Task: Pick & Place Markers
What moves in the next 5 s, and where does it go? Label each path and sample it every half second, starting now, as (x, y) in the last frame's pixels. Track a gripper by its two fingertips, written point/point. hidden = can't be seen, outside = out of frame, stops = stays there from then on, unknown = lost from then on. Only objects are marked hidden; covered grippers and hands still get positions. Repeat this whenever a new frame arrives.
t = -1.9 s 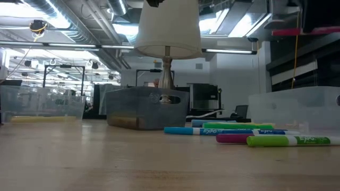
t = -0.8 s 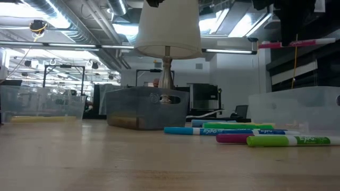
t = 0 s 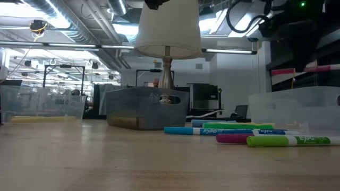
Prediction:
pink marker: (309, 70) (310, 88) (312, 94) (313, 100) (307, 128) (296, 128) (292, 128) stops
robot's right gripper: (296, 69)/(296, 69) (298, 88)/(298, 87) (295, 97)/(296, 96) (286, 98)/(287, 98) (281, 98)/(285, 97) (285, 98)/(290, 98) (269, 77)/(272, 80) (239, 27)/(237, 38) (262, 14)/(252, 30) (291, 68)/(274, 77) (296, 118)/(278, 117)

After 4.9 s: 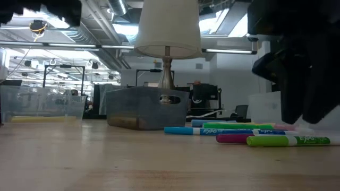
magenta-capped white marker: (271, 139) (271, 139) (271, 139) (271, 139) (271, 139) (270, 139) (268, 140) (266, 141) (249, 127) (220, 94) (229, 80)
robot's left gripper: outside (92, 21)/(79, 9) (92, 38)/(83, 29) (86, 46)/(78, 39) (87, 49)/(80, 42) stops
robot's right gripper: (301, 115)/(282, 116) (293, 119)/(276, 118) (291, 121)/(275, 118) (292, 124)/(277, 121) (274, 120)/(262, 117) (271, 122)/(259, 119) (275, 150)/(263, 144) (267, 148)/(264, 147) (246, 117)/(244, 116) (218, 91)/(217, 90) (228, 82)/(229, 82)

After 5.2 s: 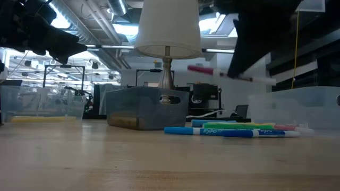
magenta-capped white marker: (232, 75) (233, 44) (243, 32) (266, 48) (290, 65) (306, 85) (312, 110) (311, 129) stops
robot's right gripper: (228, 73)/(229, 74) (220, 34)/(221, 35) (235, 21)/(236, 22) (257, 31)/(258, 32) (283, 56)/(284, 56) (299, 85)/(300, 85) (298, 95)/(303, 95) (276, 77)/(280, 78) (237, 31)/(239, 39) outside outside/(253, 19)

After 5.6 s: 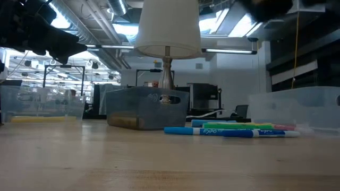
lime green Expo marker: hidden hidden hidden hidden hidden hidden hidden (325, 154) (276, 158) (256, 160) (255, 159)
robot's right gripper: outside outside outside outside outside outside outside (317, 128)/(309, 127) (262, 104)/(262, 104) (212, 46)/(208, 53) (204, 49)/(200, 56)

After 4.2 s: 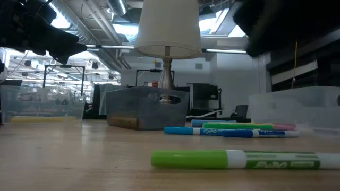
lime green Expo marker: (256, 160) (256, 160) (254, 159) (254, 159) (254, 159) (254, 159) (254, 158) (251, 157) (243, 144) (230, 84) (233, 36)
robot's right gripper: (243, 51)/(242, 51) (208, 48)/(202, 59) (217, 57)/(214, 61) (210, 43)/(207, 47) (233, 84)/(223, 88) (234, 125)/(213, 120) (235, 149)/(219, 140) (233, 163)/(224, 157) (225, 162)/(223, 160) (219, 103)/(217, 103) (219, 23)/(218, 26)

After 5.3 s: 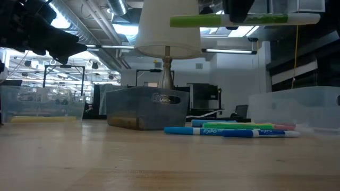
lime green Expo marker: (245, 20) (235, 7) (244, 19) (266, 36) (285, 52) (296, 63) (301, 84) (297, 87) (298, 103) (299, 118) (299, 127)
robot's right gripper: (231, 23)/(229, 26) (223, 9)/(223, 10) (216, 11)/(216, 13) (256, 38)/(256, 38) (270, 50)/(271, 50) (282, 62)/(283, 62) (286, 83)/(287, 82) (283, 86)/(285, 85) (288, 97)/(291, 96) (281, 81)/(283, 81) (243, 64)/(245, 65)

